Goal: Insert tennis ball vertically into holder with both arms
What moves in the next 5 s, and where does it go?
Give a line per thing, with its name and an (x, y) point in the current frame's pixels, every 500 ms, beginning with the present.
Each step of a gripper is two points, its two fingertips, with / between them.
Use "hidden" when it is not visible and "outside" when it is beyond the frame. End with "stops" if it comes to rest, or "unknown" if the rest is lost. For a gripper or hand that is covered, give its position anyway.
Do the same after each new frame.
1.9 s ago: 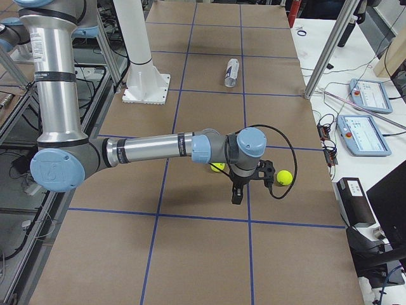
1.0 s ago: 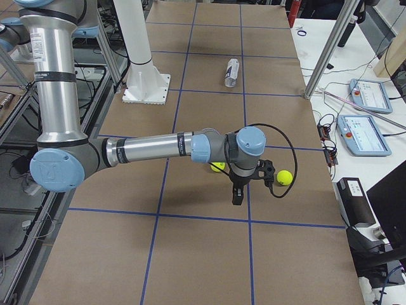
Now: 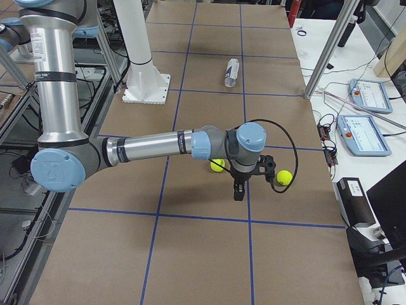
robot's left gripper: outside outside/(232, 1) outside/(235, 1) (244, 10)/(239, 12) (244, 29)/(237, 30) (241, 51)/(230, 54) (243, 63)/(229, 65) (240, 69)/(226, 70) (236, 73)/(222, 75) (234, 77)/(220, 78) (234, 80)/(221, 80)
robot's right gripper: (236, 176)/(237, 197) (237, 175)/(237, 196) (237, 173)/(237, 194) (236, 172)/(236, 193) (235, 169)/(235, 190) (234, 164)/(235, 185) (234, 162)/(235, 183) (231, 162)/(232, 183) (230, 166)/(230, 187) (229, 168)/(229, 189) (229, 169)/(228, 190)

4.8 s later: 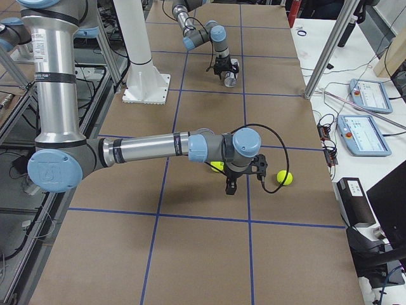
robot's left gripper: (234, 79)/(221, 80) (235, 81)/(222, 82) (237, 83)/(224, 84) (237, 83)/(225, 84) (239, 84)/(228, 86) (246, 76)/(234, 82) (247, 64)/(236, 69) stops
robot's right gripper: (229, 169)/(228, 189) (229, 169)/(228, 190) (229, 169)/(228, 190) (229, 169)/(228, 190) (230, 168)/(229, 188) (233, 163)/(233, 184) (234, 150)/(236, 169) (228, 145)/(231, 161) (217, 153)/(221, 167) stops

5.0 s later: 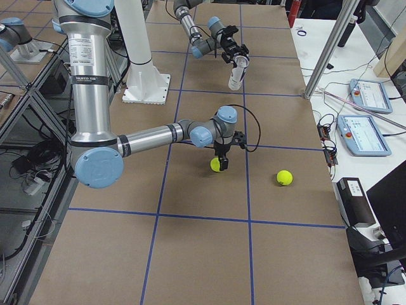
clear tennis ball can: (238, 72) (238, 72) (238, 72) (237, 74) (233, 76) (229, 79) stops
yellow tennis ball: (218, 165) (217, 165) (217, 158) (225, 139) (235, 113) (238, 89) (239, 84) (240, 79) (240, 73) (238, 66) (236, 59)
robot's left gripper: (248, 62)/(237, 67) (247, 62)/(237, 67) (248, 62)/(237, 67) (247, 63)/(236, 68) (244, 63)/(233, 68) (238, 64)/(228, 68) stops
robot's right gripper: (217, 156)/(221, 170) (217, 157)/(221, 170) (216, 157)/(219, 168) (225, 134)/(228, 144) (237, 106)/(238, 116) (240, 86)/(240, 96) (241, 78)/(241, 88) (242, 73)/(241, 83) (242, 70)/(241, 80) (241, 66)/(241, 76) (238, 56)/(237, 66)

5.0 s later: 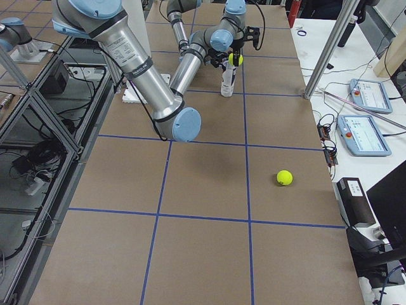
yellow tennis ball: (236, 59) (234, 57) (233, 57) (232, 58) (231, 59) (231, 61) (231, 63) stops
robot's right gripper: (238, 56)/(237, 66) (236, 52)/(235, 62) (234, 54)/(233, 63) (233, 55)/(232, 64) (234, 54)/(233, 63) (234, 55)/(233, 64) (234, 53)/(232, 65) (234, 52)/(232, 65) (234, 52)/(232, 65) (237, 55)/(235, 68) (244, 68)/(243, 81)

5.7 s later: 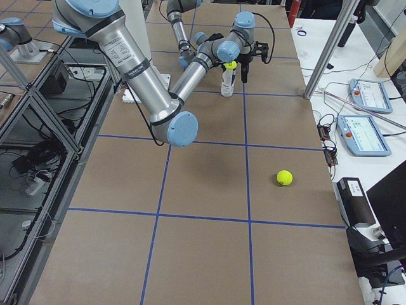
robot's right gripper: (246, 69)/(245, 83) (246, 70)/(245, 84) (247, 73)/(246, 87) (247, 74)/(246, 87) (247, 73)/(246, 87) (252, 78)/(251, 91) (273, 106)/(274, 120) (283, 141)/(287, 156) (284, 163)/(289, 178) (281, 167)/(287, 181) (281, 171)/(286, 184)

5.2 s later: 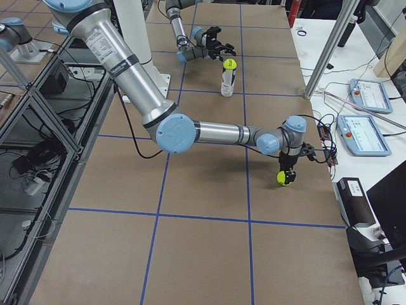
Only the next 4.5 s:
yellow tennis ball: (285, 178) (289, 167) (280, 141) (269, 114) (259, 89) (249, 77) (241, 68) (235, 62) (231, 57) (232, 55)
robot's right gripper: (282, 172)/(287, 184) (286, 164)/(290, 174) (282, 135)/(286, 144) (274, 110)/(276, 120) (257, 84)/(257, 94) (247, 72)/(246, 82) (239, 60)/(237, 70) (232, 54)/(230, 64) (230, 53)/(228, 62) (233, 50)/(230, 59)

